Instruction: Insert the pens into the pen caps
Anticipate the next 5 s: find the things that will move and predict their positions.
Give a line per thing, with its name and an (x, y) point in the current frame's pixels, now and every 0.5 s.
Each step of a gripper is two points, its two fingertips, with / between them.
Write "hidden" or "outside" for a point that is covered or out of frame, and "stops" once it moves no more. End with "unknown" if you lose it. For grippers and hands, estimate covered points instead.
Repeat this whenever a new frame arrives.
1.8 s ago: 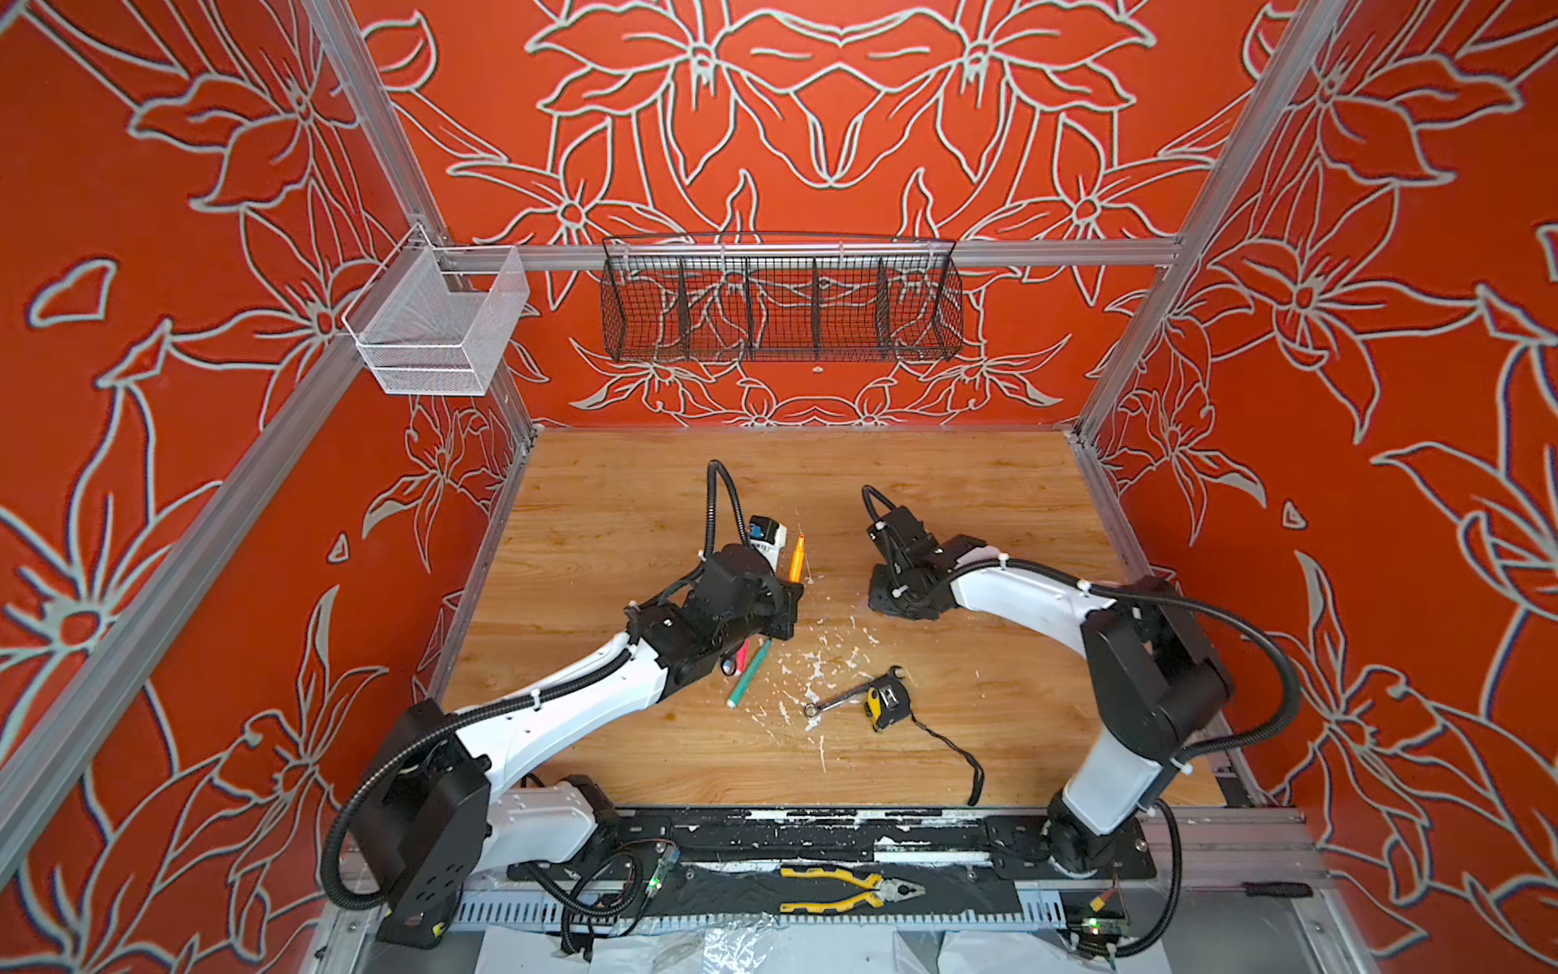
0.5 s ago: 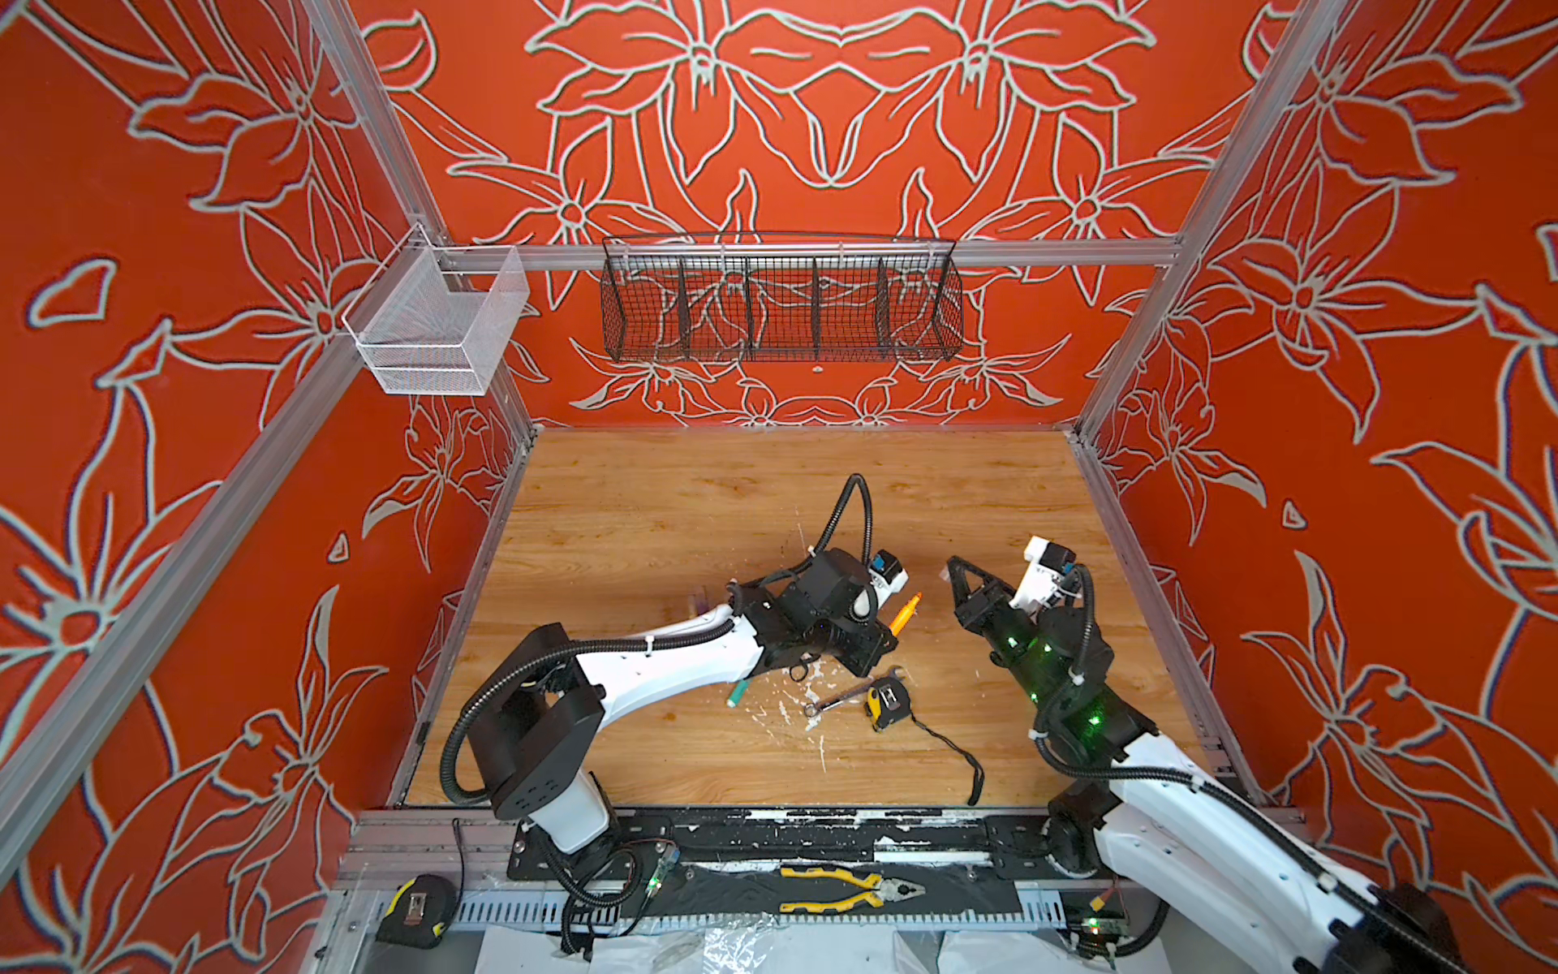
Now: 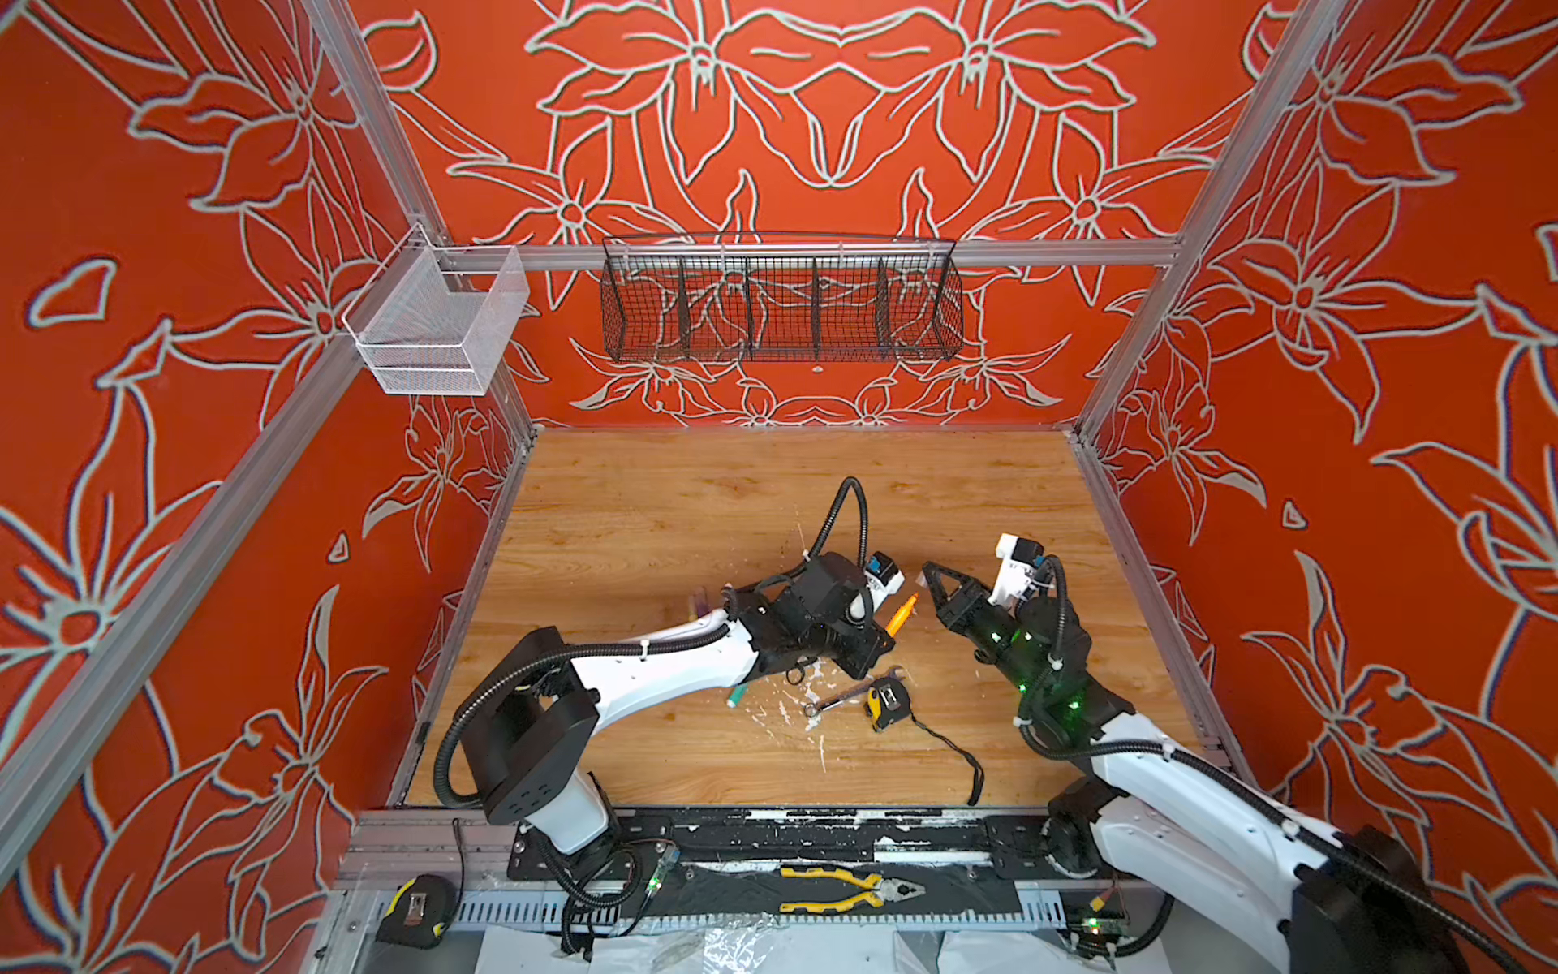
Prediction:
orange pen: (896, 621) (889, 618) (881, 614) (873, 612) (865, 611) (853, 610) (850, 604) (871, 607) (880, 611) (883, 615) (885, 598)
translucent orange-tinted pen cap: (927, 570) (915, 572) (906, 572) (893, 572) (883, 571) (868, 574) (865, 570) (888, 575) (897, 578) (900, 581) (903, 564)
robot's left gripper: (886, 641)/(890, 645) (878, 637)/(883, 640) (873, 631)/(878, 635) (866, 631)/(870, 634) (860, 635)/(865, 638) (848, 630)/(852, 633) (847, 620)/(851, 623) (868, 625)/(872, 629) (877, 635)/(882, 639) (878, 636)/(882, 641) (871, 616)/(876, 620)
robot's right gripper: (927, 565)/(931, 567) (915, 568)/(920, 571) (906, 567)/(910, 570) (897, 565)/(901, 567) (882, 568)/(885, 569) (866, 576)/(869, 576) (872, 578)/(889, 579) (897, 568)/(915, 570) (899, 566)/(914, 568) (895, 571)/(900, 572) (888, 557)/(892, 558)

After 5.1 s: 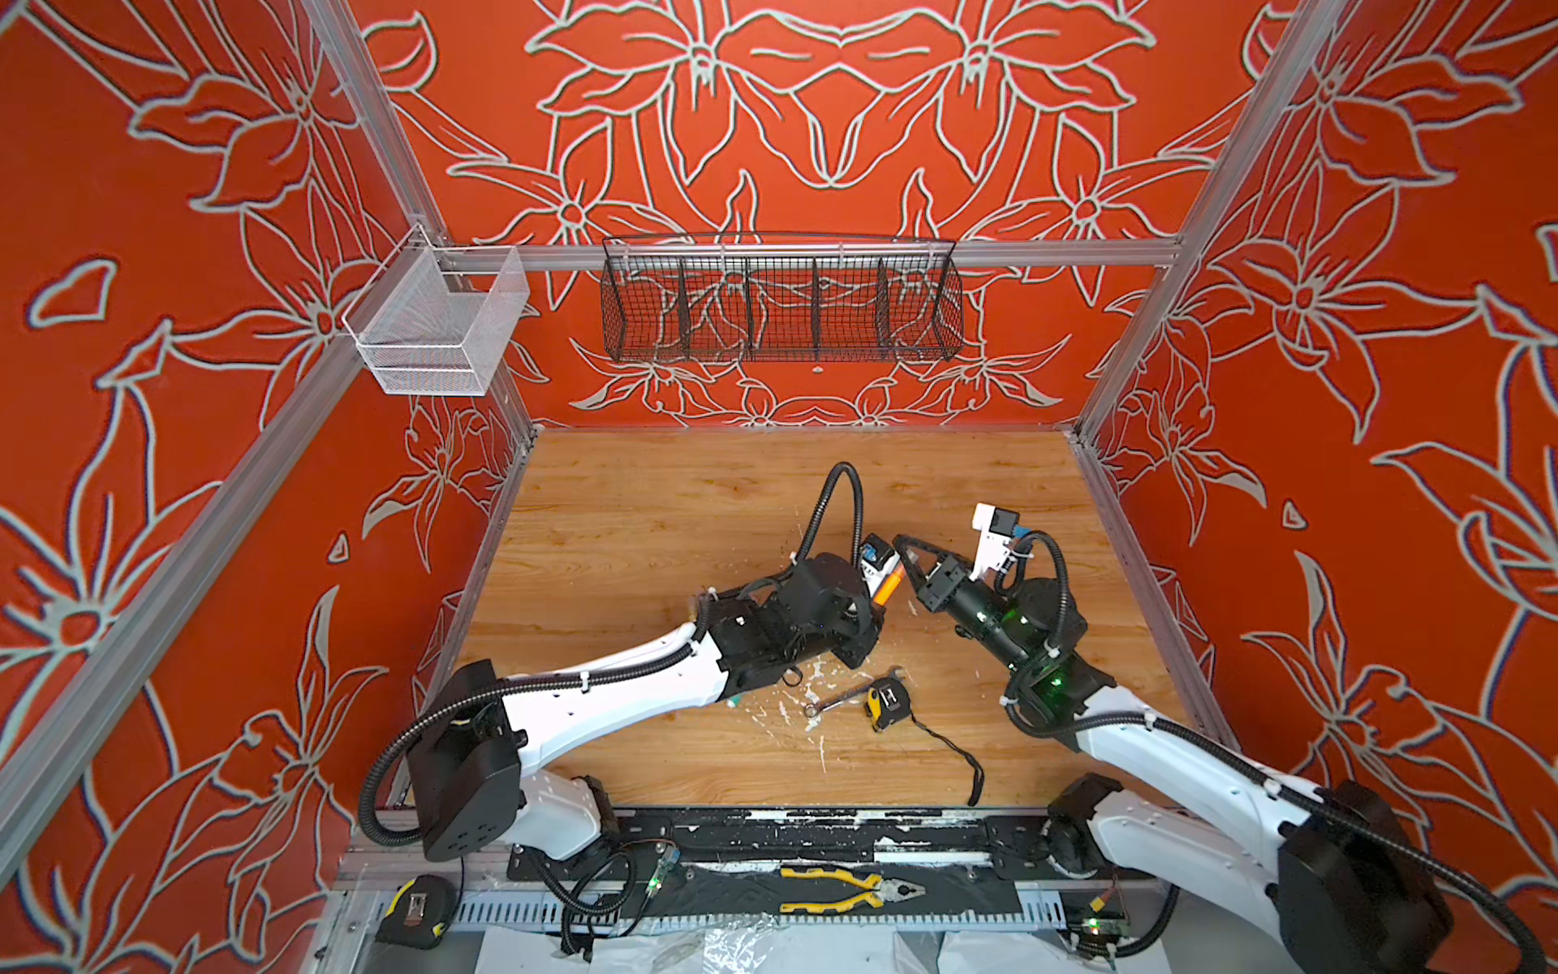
orange pen: (886, 592) (897, 561) hidden hidden hidden hidden hidden hidden hidden (684, 655) (684, 655)
translucent orange-tinted pen cap: (903, 558) hidden hidden hidden hidden hidden hidden hidden hidden (677, 614) (677, 614)
robot's left gripper: (874, 600)/(879, 604) (880, 565)/(885, 569) (837, 584)/(843, 588) (670, 626)/(677, 625) (669, 656)/(675, 654) (677, 658)/(682, 657) (676, 652)/(691, 647) (702, 636)/(717, 633) (731, 675)/(748, 676) (745, 679)/(758, 681) (755, 672)/(766, 675)
robot's right gripper: (893, 542)/(896, 543) (901, 513)/(905, 514) (872, 548)/(887, 550) (859, 582)/(889, 591) stops

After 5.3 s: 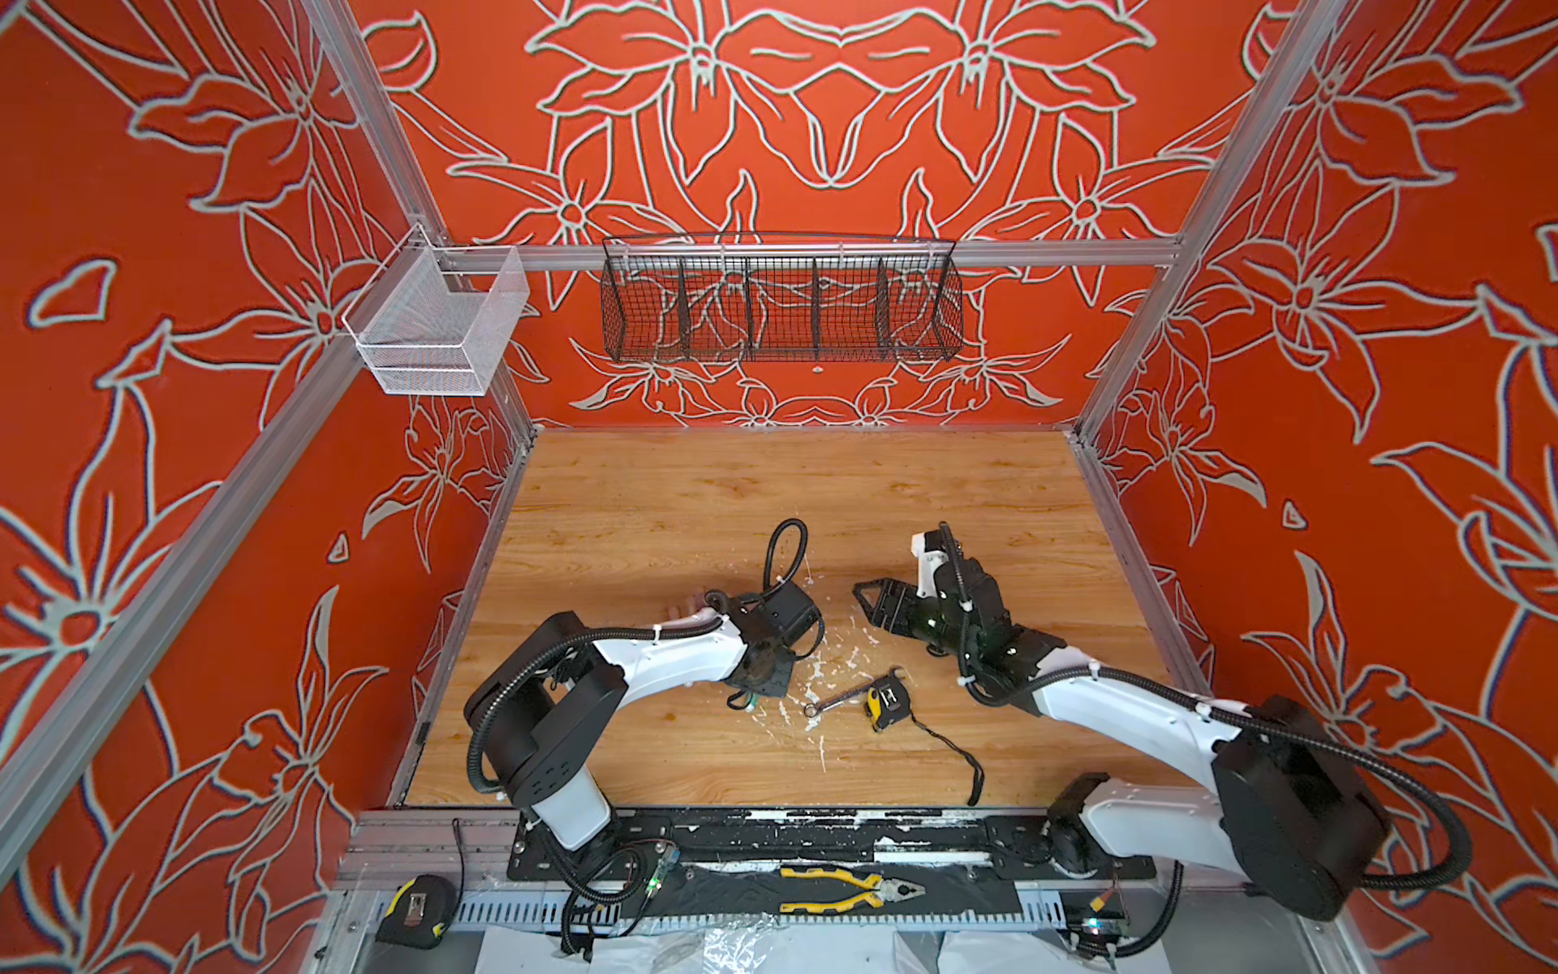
green pen: (762, 677) (762, 677) (762, 677) hidden (797, 595) (819, 594) (829, 597) (832, 598) stops
robot's left gripper: (754, 674)/(767, 678) (757, 674)/(767, 677) (762, 661)/(769, 663) (799, 580)/(806, 582) (794, 597)/(799, 600) (814, 606)/(820, 609) (826, 614)/(831, 618) stops
robot's right gripper: (856, 587)/(886, 595) (858, 585)/(888, 593) (870, 578)/(899, 587) (872, 575)/(896, 583) (828, 584)/(843, 584) (812, 590)/(826, 588) (818, 591)/(824, 591) stops

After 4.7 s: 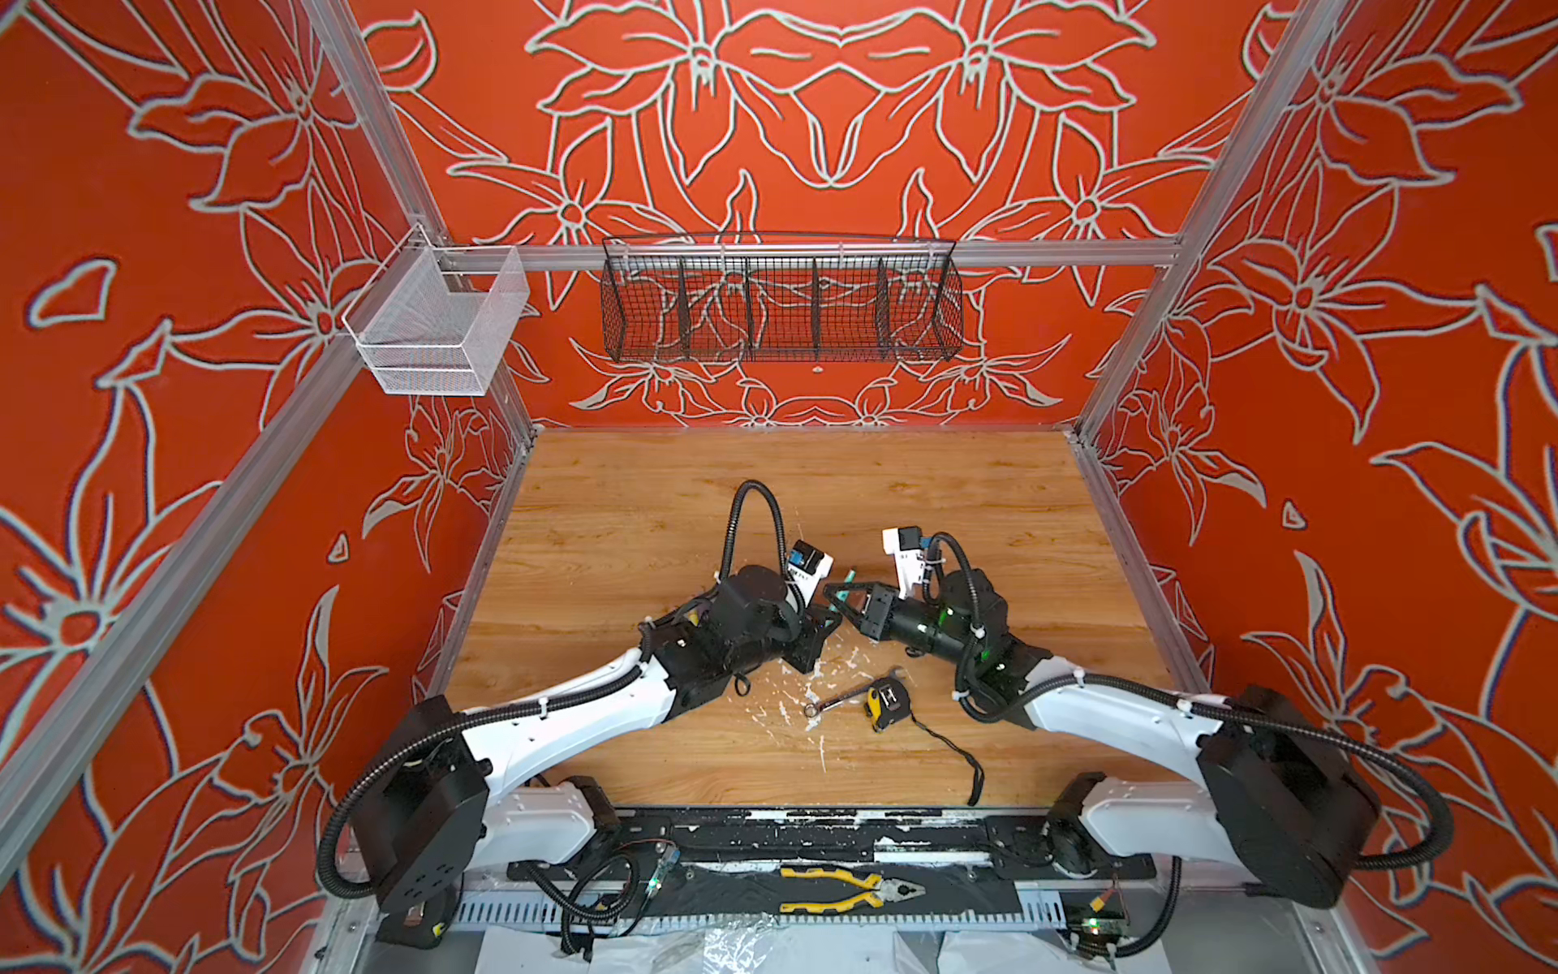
green pen: (840, 599) (842, 597) (847, 592) (838, 589) (803, 565) (757, 559) (747, 558) (752, 558) (752, 558) (757, 558) (818, 580)
robot's left gripper: (831, 614)/(839, 619) (832, 611)/(844, 619) (835, 615)/(851, 626) (836, 611)/(848, 619) (802, 586)/(809, 589) (755, 579)/(762, 580) (749, 579)/(756, 579) (755, 579)/(761, 580) (757, 579)/(763, 580) (762, 581)/(769, 582) (817, 602)/(824, 605)
robot's right gripper: (825, 590)/(828, 591) (832, 587)/(836, 587) (834, 582)/(838, 582) (829, 586)/(834, 586) (833, 590)/(851, 591) (868, 580)/(902, 589) (855, 605)/(889, 610) (854, 602)/(884, 604) (864, 605)/(881, 606) (864, 604)/(873, 605) (894, 589)/(903, 591)

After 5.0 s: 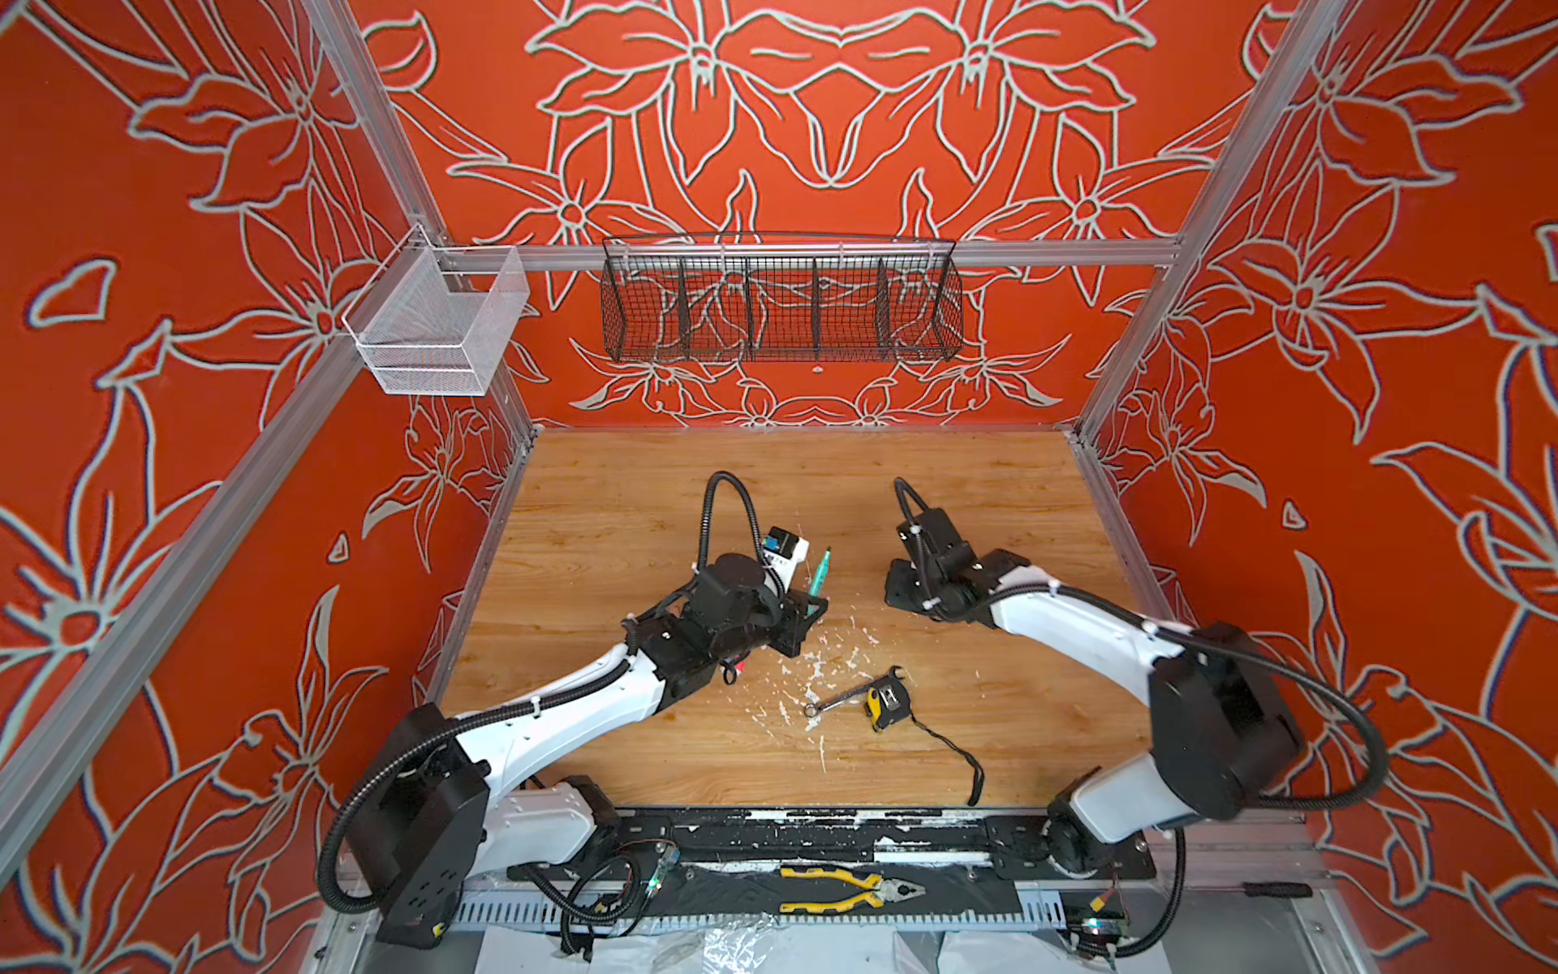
green pen: (818, 580) (867, 611) (869, 609) (869, 609) (868, 609) (865, 608) (854, 607) (837, 608) (836, 602) (844, 599) (859, 608)
translucent green-tinted pen cap: hidden (913, 567) (924, 562) (908, 559) (896, 566) (885, 567) (870, 569) (851, 572) (850, 569) (858, 567) (873, 574)
robot's left gripper: (817, 602)/(823, 605) (858, 629)/(864, 634) (861, 632)/(867, 637) (861, 632)/(867, 637) (858, 631)/(864, 636) (856, 628)/(862, 632) (842, 624)/(848, 628) (834, 626)/(840, 630) (827, 613)/(832, 616) (844, 619)/(850, 623) (853, 627)/(859, 633)
robot's right gripper: (894, 589)/(903, 591) (910, 571)/(916, 573) (923, 557)/(927, 558) (906, 556)/(909, 557) (893, 563)/(895, 564) (882, 566)/(884, 567) (860, 570)/(863, 571) (846, 577)/(849, 577) (849, 573)/(858, 574) (873, 563)/(884, 566) (868, 567)/(877, 568)

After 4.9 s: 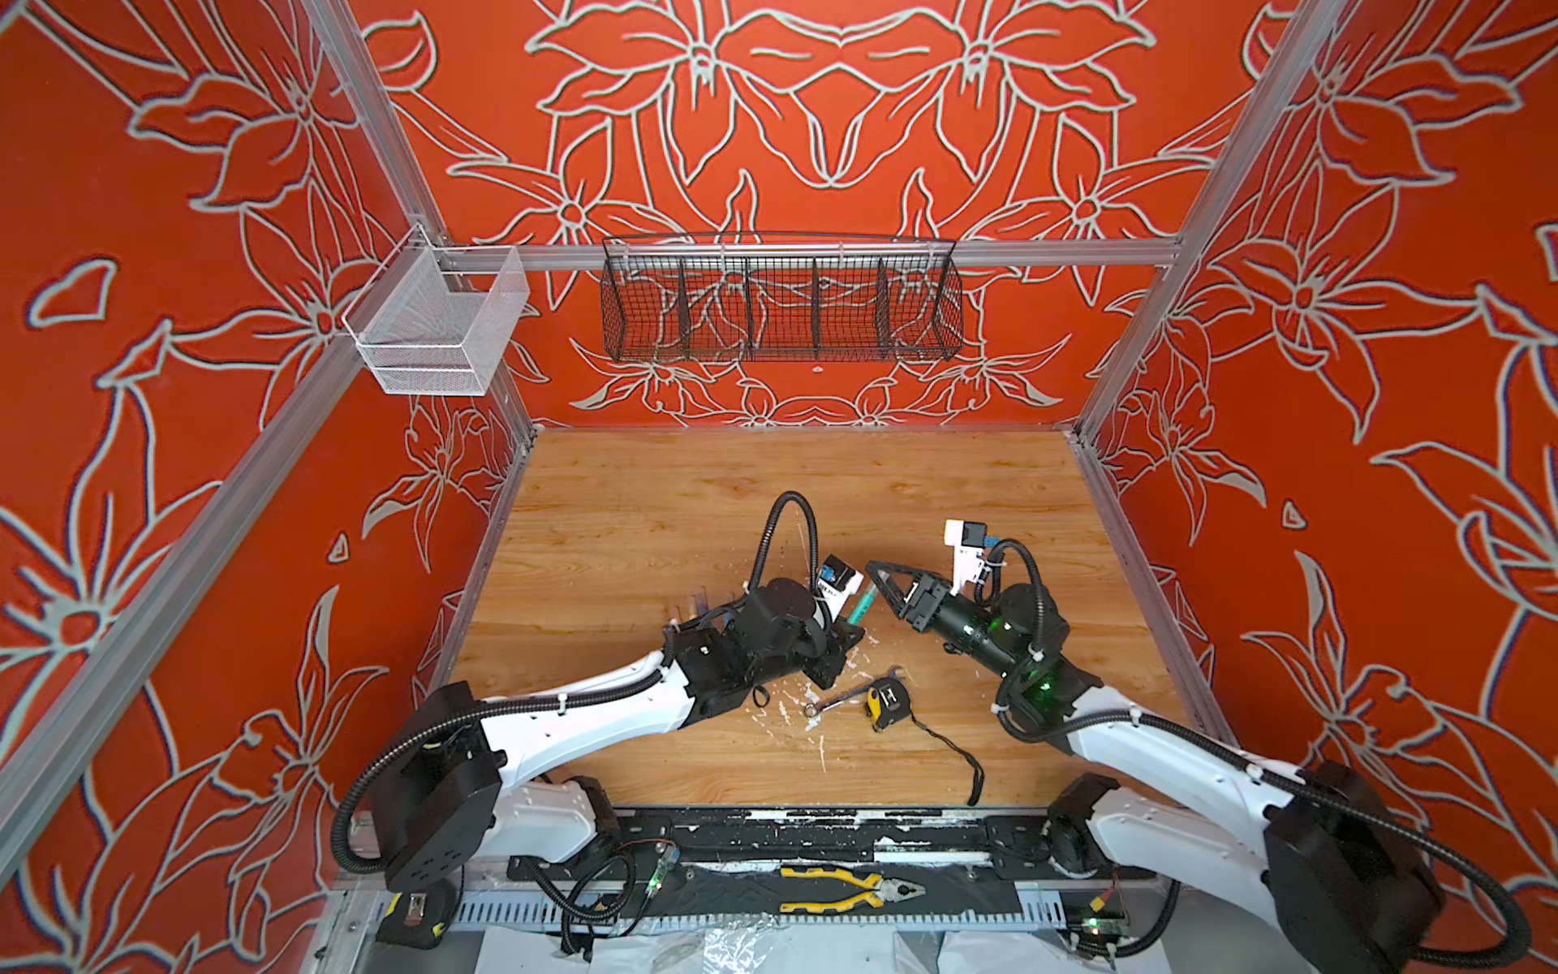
green pen: (859, 609) (857, 606) (854, 593) (854, 570) (854, 551) (852, 538) (830, 527) (807, 529) (799, 579) (791, 630) (786, 660)
translucent green-tinted pen cap: (874, 575) (872, 572) (869, 559) (872, 536) (871, 517) (867, 506) (840, 492) (813, 480) hidden hidden hidden
robot's left gripper: (854, 627)/(860, 632) (850, 625)/(857, 629) (847, 604)/(854, 609) (848, 579)/(854, 583) (845, 557)/(852, 561) (841, 540)/(848, 545) (833, 557)/(839, 562) (808, 556)/(815, 558) (782, 641)/(789, 642) (760, 656)/(773, 657) (718, 585)/(779, 588)
robot's right gripper: (869, 565)/(880, 567) (864, 567)/(868, 567) (862, 551)/(865, 552) (866, 528)/(869, 528) (864, 510)/(867, 511) (865, 498)/(867, 499) (857, 515)/(860, 516) (872, 565)/(896, 569) (966, 557)/(1021, 582) (961, 545)/(1027, 563) (1006, 556)/(1072, 568)

